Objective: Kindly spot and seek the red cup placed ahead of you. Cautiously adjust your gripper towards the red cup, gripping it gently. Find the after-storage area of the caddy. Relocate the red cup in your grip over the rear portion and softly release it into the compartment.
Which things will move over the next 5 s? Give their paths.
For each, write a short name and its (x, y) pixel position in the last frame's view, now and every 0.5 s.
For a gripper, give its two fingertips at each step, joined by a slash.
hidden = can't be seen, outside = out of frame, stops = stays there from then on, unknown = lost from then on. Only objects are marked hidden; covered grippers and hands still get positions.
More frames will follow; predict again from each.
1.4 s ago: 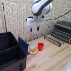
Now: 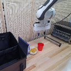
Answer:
red plastic cup: (41, 47) (41, 47) (41, 47) (41, 47) (41, 47) (41, 46) (40, 45) (39, 41) (37, 35) (32, 28) (24, 22)
gripper: (45, 34)/(39, 35) (46, 38)/(41, 39) (47, 41)/(42, 42) (47, 45)/(42, 46) (47, 46)/(42, 47) (45, 46)/(43, 46) (43, 45)/(43, 45) (42, 41)/(42, 41) (40, 35)/(39, 35) (35, 28)/(35, 28) (27, 22)/(27, 22)

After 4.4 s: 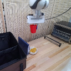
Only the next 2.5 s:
red plastic cup: (33, 29) (26, 23) (18, 19) (12, 25) (7, 32) (3, 37)
gripper: (36, 29)/(36, 29) (29, 23)/(28, 23) (21, 19)/(21, 19) (14, 22)/(14, 23) (8, 31)/(7, 31) (5, 37)/(5, 37)

